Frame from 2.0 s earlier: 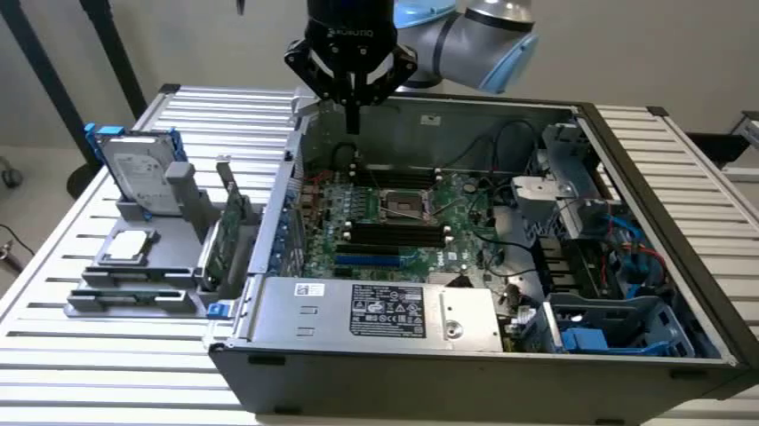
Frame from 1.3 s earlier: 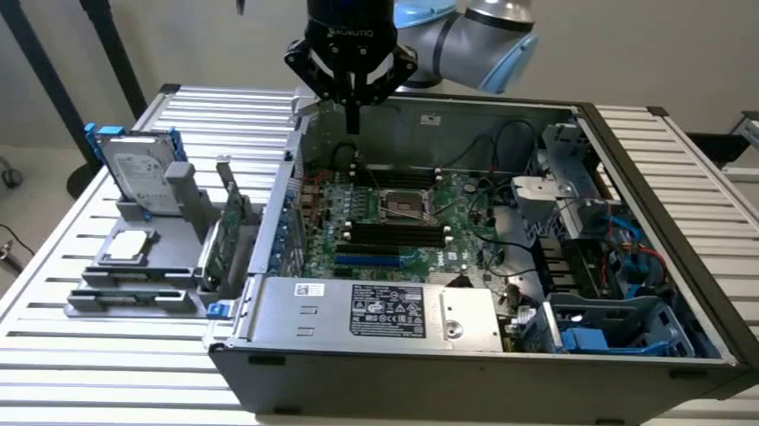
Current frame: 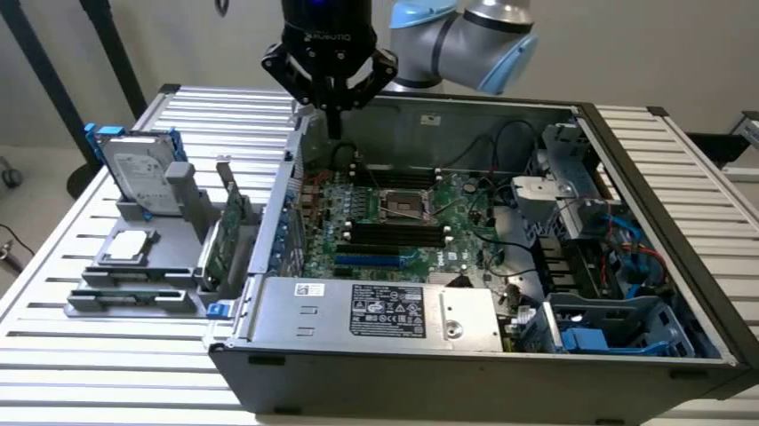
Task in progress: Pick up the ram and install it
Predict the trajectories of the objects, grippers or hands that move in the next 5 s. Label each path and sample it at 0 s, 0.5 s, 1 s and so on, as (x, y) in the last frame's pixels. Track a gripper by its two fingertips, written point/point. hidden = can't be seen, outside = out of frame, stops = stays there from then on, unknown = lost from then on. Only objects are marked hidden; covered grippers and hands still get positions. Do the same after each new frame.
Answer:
gripper: (336, 133)/(335, 133) (315, 137)/(314, 137) (293, 140)/(293, 140) (271, 142)/(271, 142) (249, 144)/(248, 144) (227, 145)/(226, 145) (204, 146)/(203, 146) (182, 147)/(181, 147) (160, 148)/(159, 148) (137, 148)/(137, 148) (116, 149)/(116, 149)

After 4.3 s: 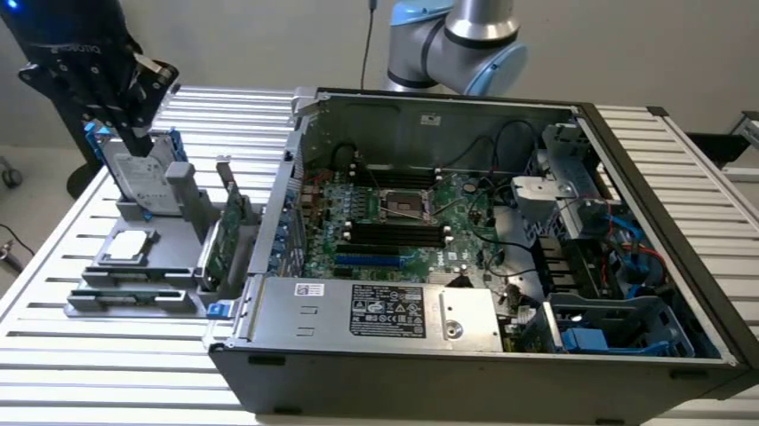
gripper: (146, 148)/(146, 148) (125, 149)/(124, 149) (104, 149)/(103, 149) (89, 152)/(89, 152) (86, 154)/(85, 154) (83, 156)/(83, 156) stops

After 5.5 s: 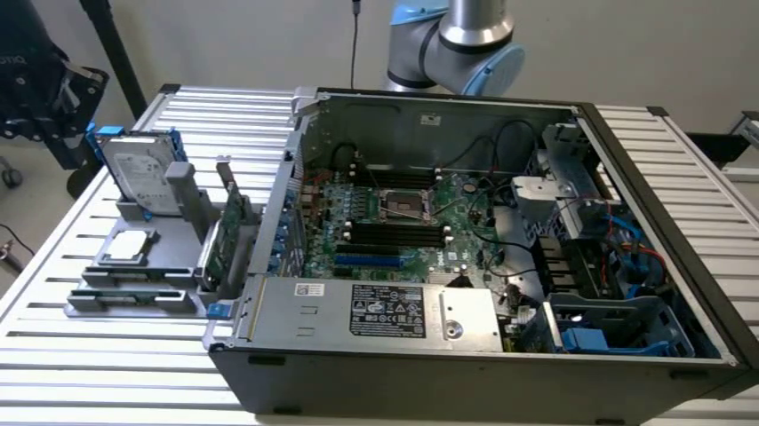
gripper: (79, 160)/(78, 160) (79, 162)/(78, 162) (79, 163)/(79, 163) (80, 165)/(79, 165) (80, 166)/(79, 167) (80, 168)/(79, 169) (80, 170)/(80, 170) (81, 172)/(80, 172) (81, 174)/(81, 174) stops

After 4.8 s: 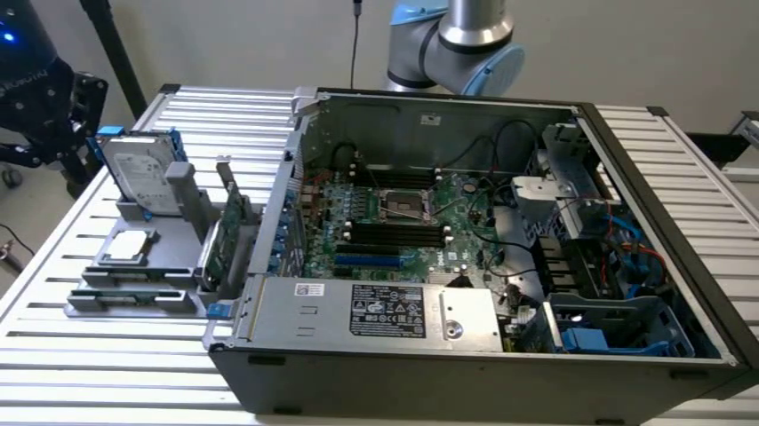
gripper: (82, 177)/(82, 178) (83, 179)/(82, 180) (84, 181)/(83, 182) (84, 183)/(84, 184) (84, 184)/(84, 185) (82, 189)/(82, 189) (76, 194)/(75, 194) (77, 196)/(75, 199) (81, 201)/(72, 212) (83, 208)/(72, 223) (86, 215)/(71, 235)

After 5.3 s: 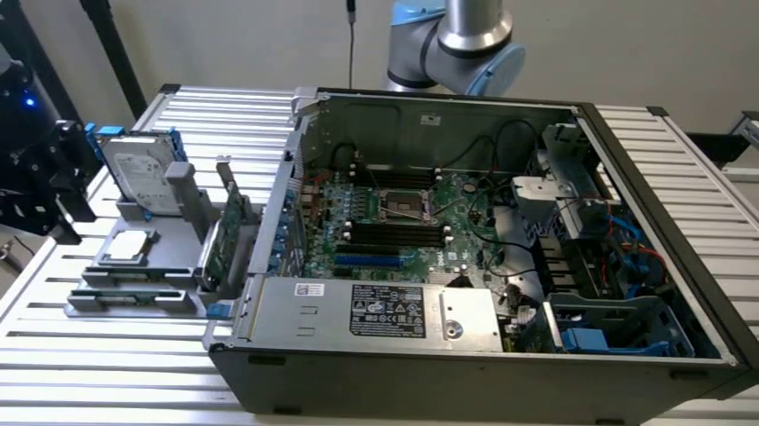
gripper: (86, 220)/(72, 241) (89, 228)/(75, 249) (92, 234)/(79, 254) (96, 239)/(83, 260) (100, 245)/(87, 265) (101, 248)/(89, 268) (103, 250)/(91, 270) (103, 252)/(91, 273) (106, 258)/(94, 279) (109, 263)/(98, 283) (112, 268)/(101, 288)

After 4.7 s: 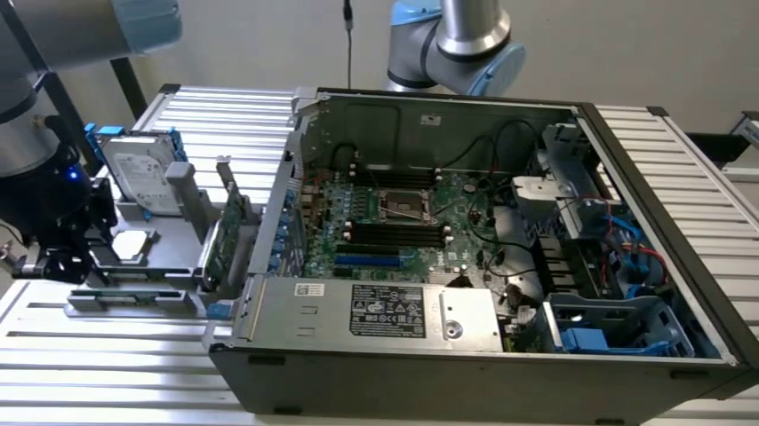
gripper: (110, 265)/(99, 285) (114, 270)/(103, 290) (116, 275)/(106, 295) (117, 276)/(106, 296) (117, 276)/(106, 296) (116, 277)/(106, 297) (117, 280)/(107, 300) (120, 284)/(110, 304) (122, 287)/(112, 307) stops

